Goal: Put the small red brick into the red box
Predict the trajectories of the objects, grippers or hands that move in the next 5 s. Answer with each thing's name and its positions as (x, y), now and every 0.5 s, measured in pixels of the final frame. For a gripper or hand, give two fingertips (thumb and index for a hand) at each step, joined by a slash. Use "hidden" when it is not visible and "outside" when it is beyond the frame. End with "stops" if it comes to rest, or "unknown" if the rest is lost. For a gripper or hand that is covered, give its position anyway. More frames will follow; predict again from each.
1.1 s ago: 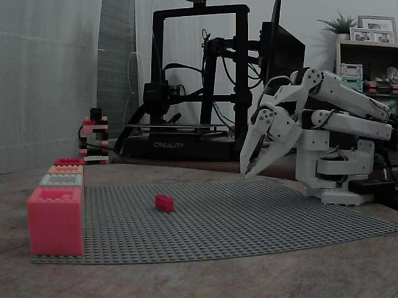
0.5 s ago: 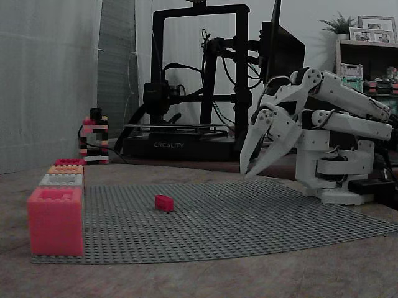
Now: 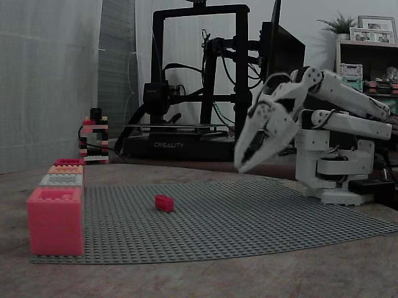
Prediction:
small red brick: (164, 204) (164, 204) (164, 204) (164, 204) (156, 198) (125, 172) (85, 140) (81, 144) hidden hidden hidden
human hand: outside (378, 101)/(380, 94) (373, 98)/(373, 92) (370, 99)/(371, 92) (370, 99)/(371, 92) (368, 99)/(369, 93) (362, 101)/(363, 94) (361, 101)/(362, 95) (360, 102)/(361, 96) (359, 102)/(360, 96) (371, 98)/(373, 92)
gripper: (239, 172)/(239, 171) (222, 148)/(204, 138) (188, 187)/(163, 185) (175, 203)/(152, 200) (171, 207)/(166, 206) (120, 162)/(116, 159) (83, 147)/(81, 143) (80, 151)/(79, 147) (76, 155)/(74, 151) (73, 157)/(68, 145) (82, 130)/(82, 129)

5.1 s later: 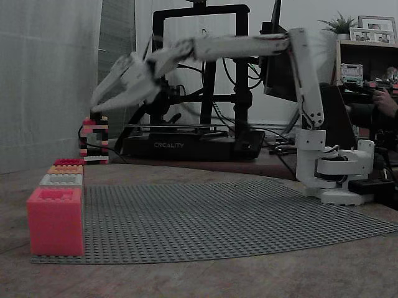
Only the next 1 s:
gripper: (89, 111)/(89, 111) (204, 154)/(204, 154) (245, 177)/(245, 177)

